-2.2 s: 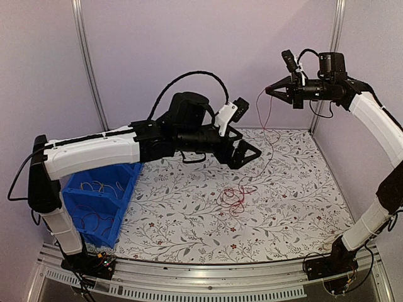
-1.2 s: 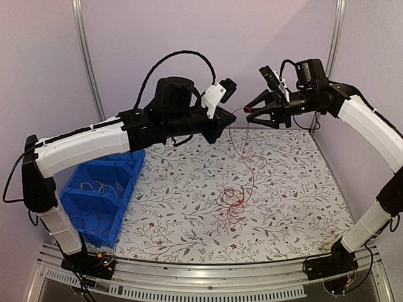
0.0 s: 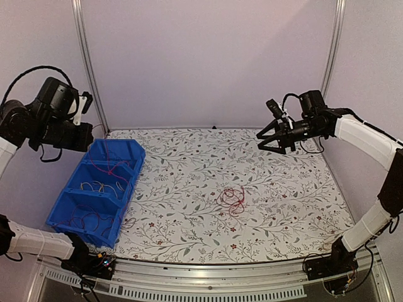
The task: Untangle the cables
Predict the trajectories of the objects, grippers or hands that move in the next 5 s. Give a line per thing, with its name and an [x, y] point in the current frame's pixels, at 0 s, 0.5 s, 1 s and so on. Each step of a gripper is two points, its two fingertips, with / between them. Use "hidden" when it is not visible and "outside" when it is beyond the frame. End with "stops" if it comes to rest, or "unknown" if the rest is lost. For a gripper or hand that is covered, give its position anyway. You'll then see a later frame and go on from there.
red cable: [113, 172] [104, 162] [93, 169] [72, 177] [80, 217] stops
red cable: [232, 201] [232, 201] [232, 201] [232, 201] [232, 201] [232, 201] [232, 201] [232, 201] [232, 197] [231, 174] [240, 147]
robot's left gripper: [92, 140]/[92, 140] [77, 131]/[78, 131] [61, 135]/[62, 135] [40, 137]/[41, 137] [70, 188]/[71, 187] [95, 169]/[104, 166] [183, 164]/[197, 169] [204, 190]/[217, 194] [215, 191]/[226, 194] [224, 188]/[225, 188] [210, 183]/[217, 183]
robot's right gripper: [259, 147]/[258, 137] [259, 148]/[258, 138] [257, 150]/[256, 141] [256, 152]/[256, 143] [256, 154]/[255, 145] [247, 166]/[248, 158] [247, 188]/[250, 181] [241, 190]/[244, 188] [241, 189]/[241, 189] [243, 148]/[243, 148] [260, 107]/[260, 107]

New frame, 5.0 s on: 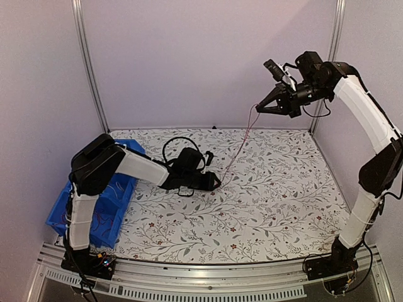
red cable: [240, 148] [248, 135] [268, 115] [273, 127] [259, 156] [252, 156] [248, 156] [234, 149] stops
robot's left gripper: [213, 182]/[219, 183] [194, 179]/[201, 178] [188, 176]/[196, 176] [186, 178]/[195, 179] [224, 126]/[241, 137] [255, 134]/[265, 143] [252, 138]/[252, 138] [246, 123]/[246, 123] [243, 119]/[243, 119] stops
robot's right gripper: [258, 110]/[257, 110] [270, 93]/[270, 92] [294, 67]/[293, 66] [291, 80]/[291, 79] [267, 121]/[267, 121] [262, 122]/[262, 122] [265, 127]/[266, 123] [261, 164]/[263, 156] [242, 163]/[244, 156] [240, 161]/[242, 157] [240, 157]/[240, 156]

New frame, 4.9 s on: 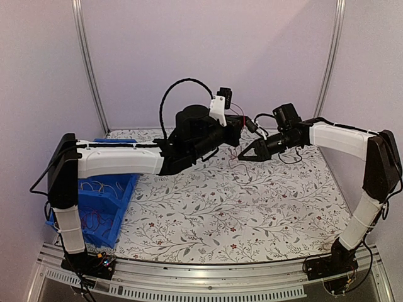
red cable: [236, 148] [237, 148] [240, 148] [243, 151] [248, 161] [254, 153] [255, 152] [249, 145] [210, 124] [147, 130] [99, 160]
robot's left gripper: [245, 118]/[245, 118] [245, 121]/[245, 121] [248, 118]/[249, 118] [250, 119]/[250, 119] [243, 130]/[254, 135] [244, 141]/[255, 144] [243, 138]/[250, 140] [249, 138]/[250, 138] [203, 79]/[204, 79] [125, 96]/[125, 96] [71, 126]/[71, 126]
robot's right gripper: [239, 158]/[240, 157] [242, 154]/[244, 152] [240, 156]/[241, 155] [246, 150]/[246, 150] [260, 133]/[260, 132] [265, 123]/[265, 123] [266, 123]/[266, 123] [265, 124]/[267, 121] [271, 148]/[276, 140] [269, 160]/[273, 152] [267, 165]/[271, 157]

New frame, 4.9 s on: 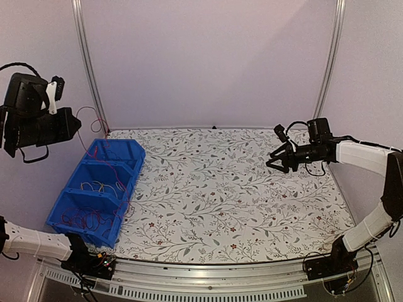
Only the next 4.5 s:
red cable: [105, 157] [78, 174] [82, 188] [85, 200] [81, 201] [77, 200] [80, 207] [86, 215] [89, 220] [89, 220]
robot's left gripper: [80, 125]/[80, 124] [55, 143]/[55, 143] [67, 180]/[67, 180] [58, 178]/[59, 178] [65, 195]/[65, 195] [48, 172]/[48, 172] [64, 199]/[64, 199] [67, 208]/[70, 206] [70, 185]/[82, 177] [103, 123]/[125, 118]
robot's right gripper: [267, 164]/[271, 156] [267, 165]/[271, 157] [266, 167]/[270, 160] [264, 171]/[267, 164] [264, 173]/[266, 167] [263, 174]/[265, 168] [261, 176]/[263, 170] [261, 178]/[263, 172] [261, 167]/[264, 161] [286, 108]/[299, 100]

